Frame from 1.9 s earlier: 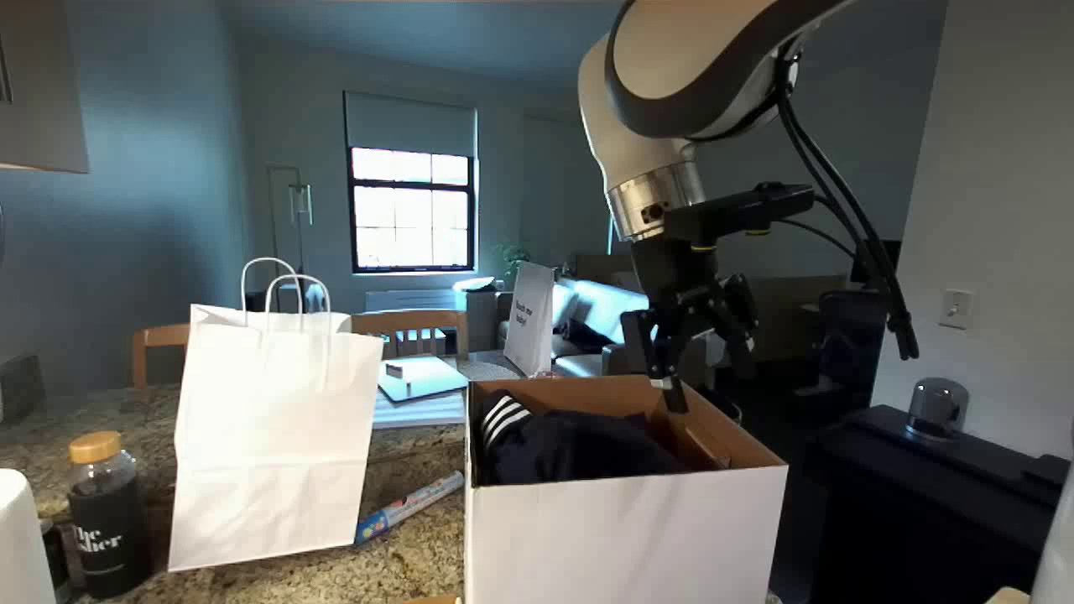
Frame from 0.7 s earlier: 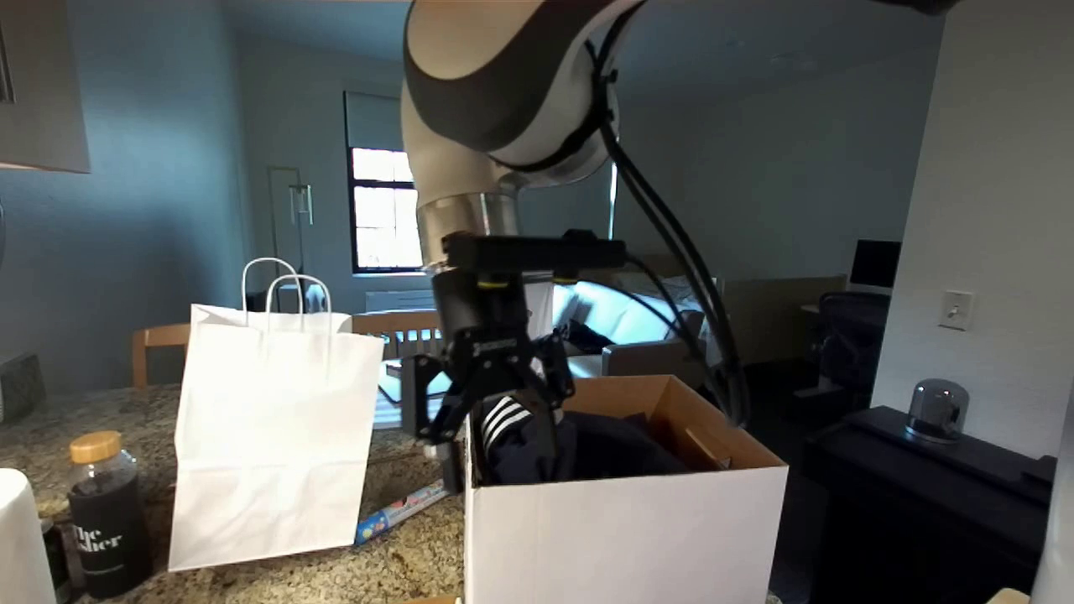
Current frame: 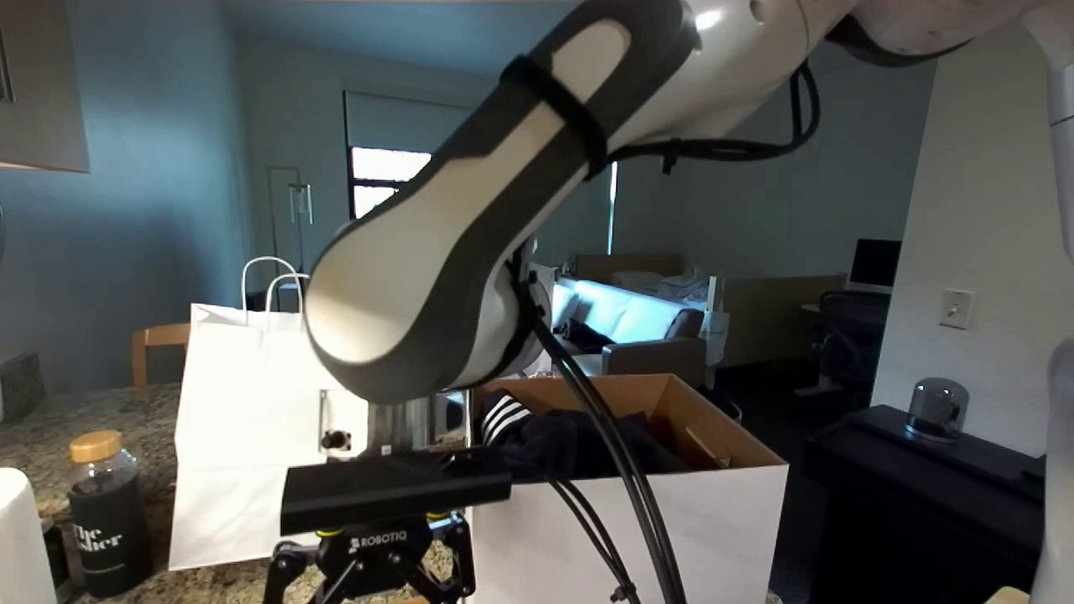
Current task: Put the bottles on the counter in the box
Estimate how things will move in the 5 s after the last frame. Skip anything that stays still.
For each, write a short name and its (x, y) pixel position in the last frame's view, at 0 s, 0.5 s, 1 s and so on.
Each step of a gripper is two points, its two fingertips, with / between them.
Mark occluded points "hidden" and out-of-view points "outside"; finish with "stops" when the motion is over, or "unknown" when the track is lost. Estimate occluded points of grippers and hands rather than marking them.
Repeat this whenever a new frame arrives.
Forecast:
clear plastic bottle with blue cap: hidden hidden hidden hidden hidden hidden (339, 567) (339, 471) (445, 348) (595, 284) (681, 301)
gripper: outside outside outside outside outside outside (368, 596)/outside (372, 453)/(313, 447) (484, 338)/(439, 321) (626, 285)/(590, 267) (728, 305)/(692, 294)

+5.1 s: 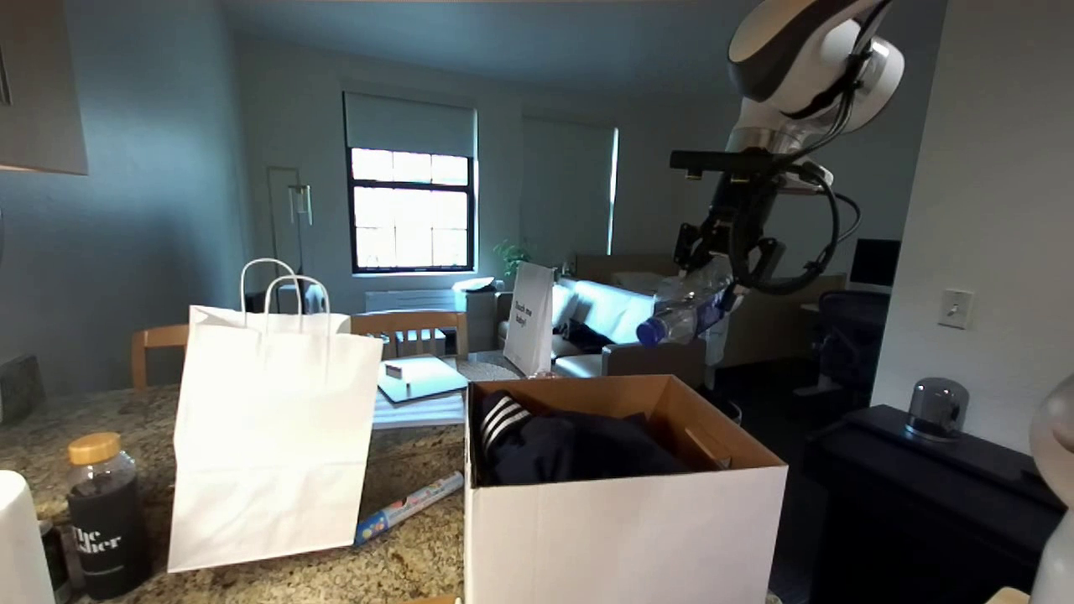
clear plastic bottle with blue cap: (690, 305) (641, 397) hidden hidden hidden hidden hidden hidden hidden hidden hidden
gripper: (722, 312)/(687, 301) (681, 324)/(638, 312) (674, 321)/(621, 305) (672, 330)/(619, 310) (673, 332)/(620, 312) (674, 328)/(619, 308) (674, 324)/(617, 303) (631, 334)/(568, 313) (521, 365)/(441, 353) (413, 464)/(312, 483) (400, 473)/(299, 495)

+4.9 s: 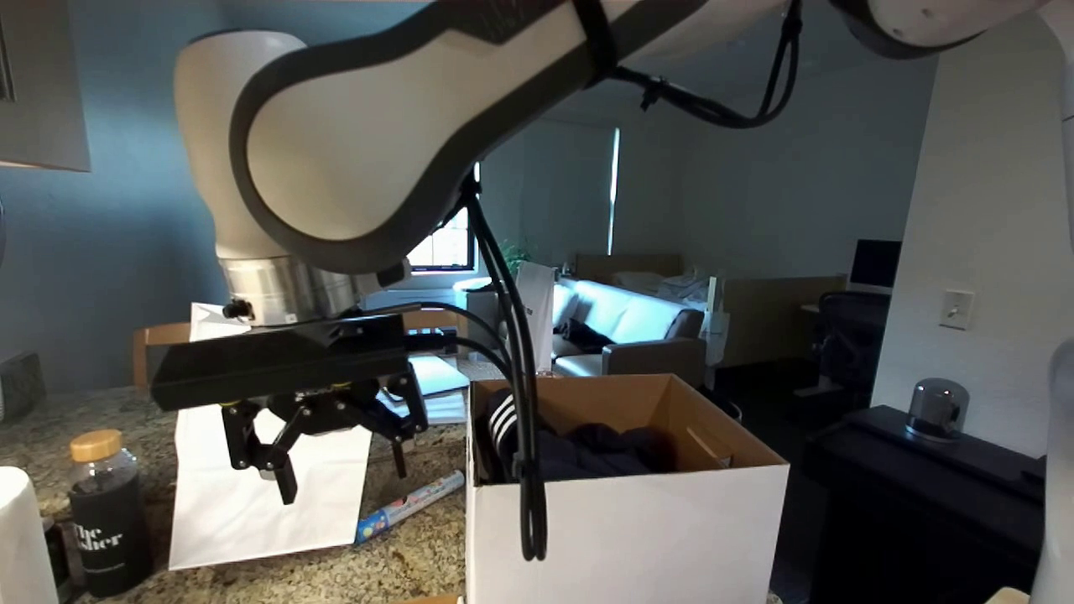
clear plastic bottle: hidden hidden hidden hidden hidden hidden hidden hidden (336, 482) (424, 391) (540, 376)
gripper: (399, 472)/(298, 495) (382, 513)/(279, 559) (304, 596)/outside outside outside outside outside outside (314, 536)/(244, 568) (454, 344)/(404, 356) (592, 298)/(549, 303)

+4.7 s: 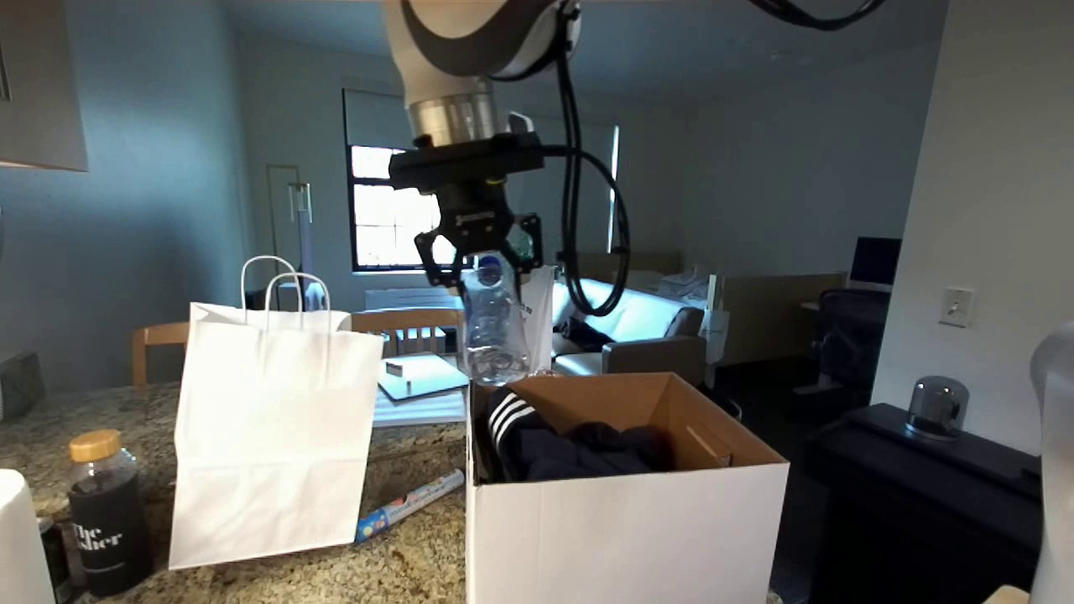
clear plastic bottle: (493, 320) (580, 426) (621, 475) (621, 475) (621, 475) (621, 475) (621, 475) (621, 475) hidden hidden hidden
gripper: (519, 307)/(475, 315) (632, 292)/(577, 294) (538, 306)/(481, 286) (411, 443)/(317, 431) outside outside outside outside outside outside outside

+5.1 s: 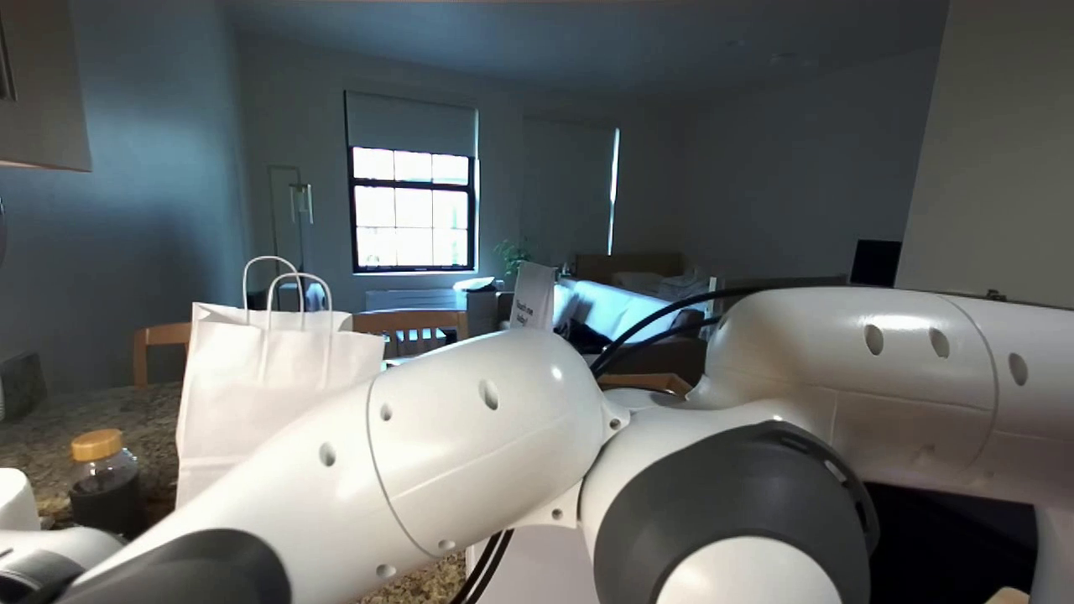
clear plastic bottle with blue cap: hidden hidden hidden (141, 485) (203, 407) (269, 324) (312, 270) (318, 266) (352, 243) (430, 185) (508, 126)
gripper: outside outside outside (198, 493)/(131, 517) (303, 386)/(256, 398) (328, 326)/(294, 330) (327, 288)/(303, 287) (357, 289)/(324, 292) (370, 253)/(343, 252) (432, 159)/(415, 161) (501, 135)/(494, 142)

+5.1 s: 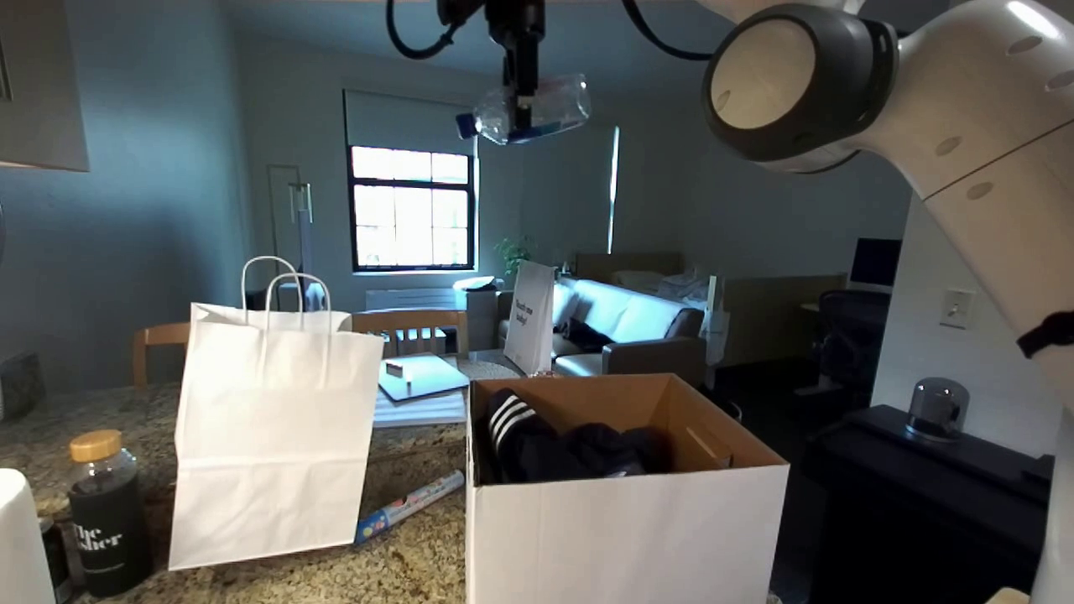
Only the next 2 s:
clear plastic bottle with blue cap: (529, 111) (593, 352) (615, 453) stops
gripper: (524, 134)/(519, 142) (606, 125)/(608, 139) (612, 121)/(617, 136) (525, 120)/(529, 131) (459, 115)/(450, 117)

